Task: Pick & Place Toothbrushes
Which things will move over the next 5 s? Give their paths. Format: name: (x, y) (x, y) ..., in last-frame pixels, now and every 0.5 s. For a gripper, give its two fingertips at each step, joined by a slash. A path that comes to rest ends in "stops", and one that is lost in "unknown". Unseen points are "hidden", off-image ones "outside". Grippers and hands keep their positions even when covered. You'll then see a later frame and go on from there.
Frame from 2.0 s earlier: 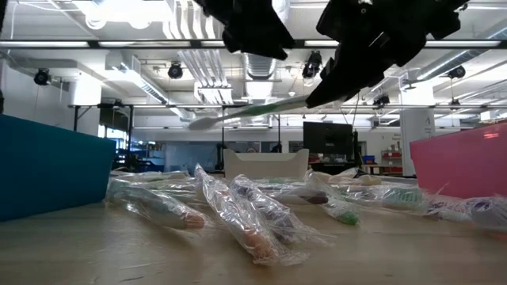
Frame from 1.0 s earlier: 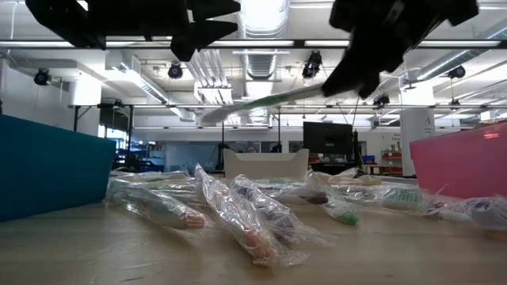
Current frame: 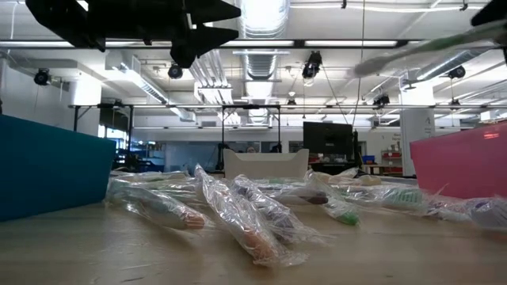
green toothbrush in plastic wrapper: (438, 46) (486, 73) (493, 120) hidden hidden hidden hidden hidden hidden hidden hidden
robot's right gripper: outside outside outside outside outside outside outside outside outside outside (407, 45)/(407, 48)

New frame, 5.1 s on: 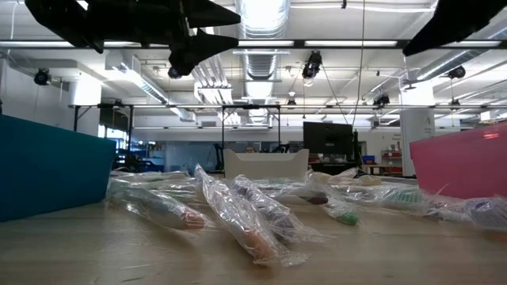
orange toothbrush in plastic wrapper: (156, 206) (156, 206) (156, 206) (156, 206) (156, 206) (156, 206) (156, 206) (156, 207) (161, 172) (175, 81) (223, 32)
orange toothbrush in plastic wrapper: (237, 219) (237, 219) (237, 219) (237, 219) (237, 219) (237, 219) (237, 219) (237, 219) (243, 218) (258, 217) (267, 216)
purple toothbrush in plastic wrapper: (269, 210) (269, 210) (269, 210) (269, 210) (269, 210) (269, 210) (269, 210) (269, 210) (273, 209) (283, 207) (289, 206)
robot's left gripper: (237, 43)/(239, 20) (236, 62)/(238, 44) (228, 40)/(221, 19) (220, 62)/(207, 44) (217, 111)/(198, 96) (197, 142)/(145, 139) (170, 177)/(111, 182) (156, 206)/(108, 215) (138, 210)/(127, 212) (142, 127)/(135, 125) (261, 3)/(258, 2)
robot's right gripper: (403, 56)/(403, 57) (375, 87)/(375, 87) (372, 107)/(373, 107) (368, 100)/(370, 100) stops

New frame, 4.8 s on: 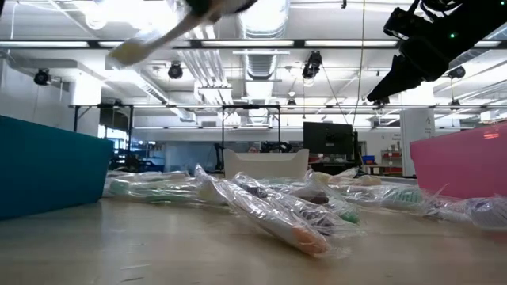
orange toothbrush in plastic wrapper: (184, 26) (281, 40) (333, 45) (318, 35) (302, 26) (299, 21) (299, 19) (300, 18) (321, 14) (367, 25) (384, 54)
robot's left gripper: (215, 11)/(212, 9) (299, 44)/(299, 43) (329, 80)/(329, 80) (311, 46)/(311, 45) (299, 23)/(299, 21) (301, 14)/(301, 13) (302, 12)/(302, 11) (302, 9)/(302, 8) (299, 3)/outside (293, 22)/(291, 9) (290, 52)/(287, 40)
robot's right gripper: (368, 100)/(369, 100) (370, 103)/(370, 103) (374, 111)/(374, 110) (358, 87)/(357, 88) (345, 37)/(341, 46) (328, 27)/(323, 39) (293, 29)/(291, 38) (290, 36)/(290, 37) (308, 33)/(308, 33) (383, 56)/(382, 57) (409, 78)/(409, 79)

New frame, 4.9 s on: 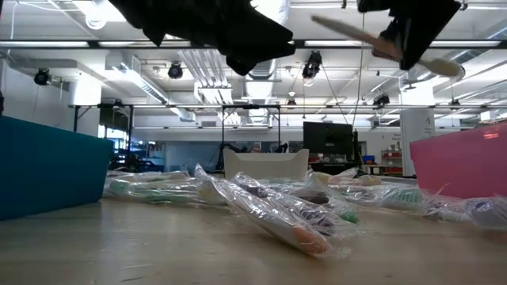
orange toothbrush in plastic wrapper: (387, 48) (374, 74) (345, 70) (332, 64) (326, 64) (327, 63) (272, 59) (199, 50) (119, 60) (48, 77) (12, 103)
robot's left gripper: (291, 51)/(288, 38) (285, 53)/(280, 41) (282, 53)/(276, 42) (278, 60)/(273, 49) (278, 54)/(276, 51) (277, 54)/(276, 52) (232, 54)/(231, 52) (139, 17)/(137, 14) (50, 26)/(46, 23) outside outside
robot's right gripper: (409, 70)/(408, 71) (404, 95)/(404, 96) (377, 91)/(376, 92) (360, 87)/(360, 88) (356, 90)/(355, 91) (357, 90)/(355, 92) (389, 53)/(376, 68) (415, 48)/(405, 63) (435, 73)/(425, 87) (430, 73)/(421, 86) (430, 72)/(420, 86)

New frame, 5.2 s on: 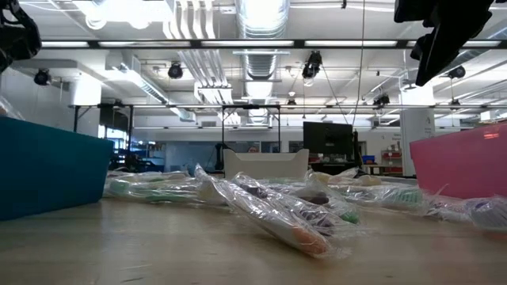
robot's left gripper: outside outside outside outside outside outside (39, 62)/(40, 43) (97, 17)/(96, 5) (119, 46)/(124, 42) (138, 67)/(142, 66) (174, 88)/(178, 88)
robot's right gripper: (429, 72)/(420, 86) (427, 70)/(418, 84) (427, 70)/(417, 84) (426, 69)/(416, 84) (427, 69)/(416, 84) (426, 69)/(416, 84) (425, 68)/(415, 83) (422, 68)/(411, 81) (395, 62)/(385, 72) (382, 63)/(375, 69) (381, 63)/(375, 68)

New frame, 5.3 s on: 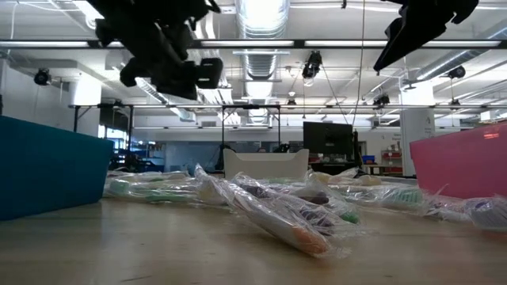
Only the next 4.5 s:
grey-white toothbrush in plastic wrapper: hidden hidden hidden hidden hidden hidden (207, 143) (249, 93) (278, 40) (306, 23)
robot's left gripper: (193, 96)/(197, 96) (195, 126)/(204, 125) (192, 139)/(205, 137) (195, 169)/(208, 168) (196, 182)/(208, 181) (203, 178)/(206, 177) (205, 143)/(207, 142) (252, 92)/(255, 90) (280, 43)/(282, 39) (312, 17)/(314, 14)
robot's right gripper: (383, 66)/(376, 71) (392, 90)/(383, 92) (391, 89)/(383, 92) (388, 87)/(381, 90) (389, 88)/(381, 91) (390, 89)/(381, 91) (389, 89)/(382, 92) (353, 66)/(347, 75) (336, 27)/(329, 42) (334, 23)/(328, 37)

